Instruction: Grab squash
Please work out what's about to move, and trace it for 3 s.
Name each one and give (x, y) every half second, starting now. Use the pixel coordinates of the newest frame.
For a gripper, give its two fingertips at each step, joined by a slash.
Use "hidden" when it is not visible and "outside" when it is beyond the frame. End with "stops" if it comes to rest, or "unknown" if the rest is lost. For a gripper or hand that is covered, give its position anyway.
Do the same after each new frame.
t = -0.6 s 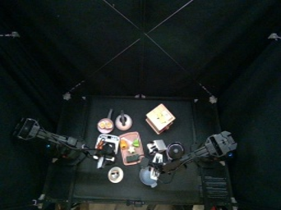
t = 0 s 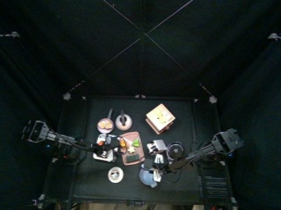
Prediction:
left gripper: (114, 150)/(113, 154) (118, 148)/(118, 153) (121, 145)/(121, 149) stops
right gripper: (149, 169)/(149, 174) (149, 174)/(150, 179) (151, 172)/(152, 176) stops

